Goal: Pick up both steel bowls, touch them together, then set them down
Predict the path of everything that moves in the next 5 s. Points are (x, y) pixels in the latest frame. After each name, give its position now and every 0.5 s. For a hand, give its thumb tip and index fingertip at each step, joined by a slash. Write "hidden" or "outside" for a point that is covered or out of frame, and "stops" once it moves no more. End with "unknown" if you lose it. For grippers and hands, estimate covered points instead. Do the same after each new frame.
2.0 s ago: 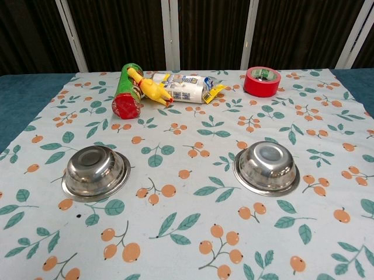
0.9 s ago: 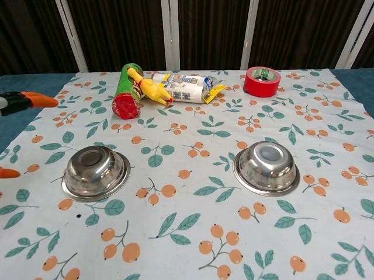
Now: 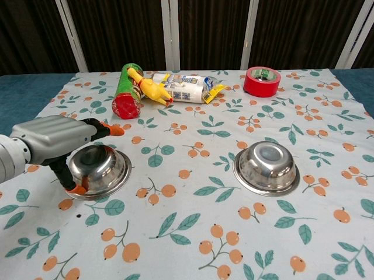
steel bowl: (98, 172) (100, 170) (102, 166) (95, 137) (74, 103) (59, 86) (55, 84) (51, 83) (48, 85) stops
left robot hand: (85, 191)/(123, 132) (92, 192)/(124, 142) (93, 187)/(123, 143) (83, 156)/(114, 110) (61, 123)/(92, 75) (48, 105)/(78, 58) (44, 102)/(73, 56) (40, 102)/(69, 55) (37, 104)/(67, 57) stops
right robot hand: outside outside outside outside (366, 163)/(346, 108) (325, 175)/(284, 122) (293, 184)/(254, 131) (282, 189)/(242, 139) (284, 191)/(244, 142) (282, 192)/(243, 144) (281, 189)/(245, 143)

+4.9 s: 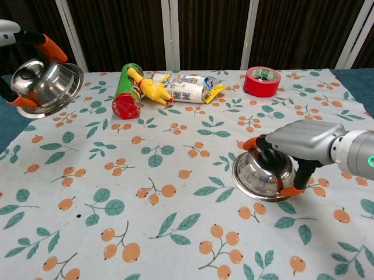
steel bowl: (47, 87) (50, 86) (71, 66) (98, 41) (129, 36) (145, 39) (152, 44) (166, 38) (163, 35) (170, 35) (172, 34)
steel bowl: (264, 174) (266, 156) (276, 95) (284, 54) (268, 39) (240, 41) (213, 42) (201, 40) (225, 36) (221, 39) (205, 40)
left robot hand: (37, 107)/(66, 60) (40, 106)/(70, 58) (60, 88)/(87, 33) (87, 67)/(106, 9) (117, 66)/(133, 0) (132, 69)/(152, 0) (138, 77)/(164, 2) (155, 75)/(176, 0) (150, 70)/(174, 0) (156, 67)/(182, 0) (161, 68)/(184, 0)
right robot hand: (280, 192)/(244, 147) (282, 174)/(249, 128) (285, 110)/(274, 65) (288, 58)/(289, 36) (271, 32)/(273, 35) (244, 29)/(246, 37) (217, 23)/(222, 37) (208, 14)/(215, 34) (234, 15)/(237, 34) (231, 16)/(234, 36) (214, 16)/(220, 36)

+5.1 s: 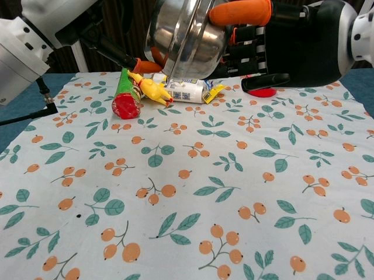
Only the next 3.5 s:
steel bowl: (172, 34) (157, 33) (109, 75) (89, 125) (87, 147) (92, 156) (97, 162) (97, 162)
steel bowl: (202, 40) (241, 37) (292, 80) (297, 126) (295, 147) (286, 157) (277, 160) (277, 160)
left robot hand: (161, 69)/(184, 0) (145, 67)/(169, 0) (94, 99)/(129, 38) (72, 145)/(111, 98) (70, 165)/(109, 123) (77, 171)/(116, 120) (68, 160)/(101, 91) (43, 142)/(71, 62)
right robot hand: (210, 16)/(217, 36) (252, 21)/(255, 34) (300, 95)/(289, 50) (313, 143)/(284, 97) (316, 163)/(278, 120) (306, 175)/(270, 128) (307, 166)/(279, 115) (329, 141)/(300, 80)

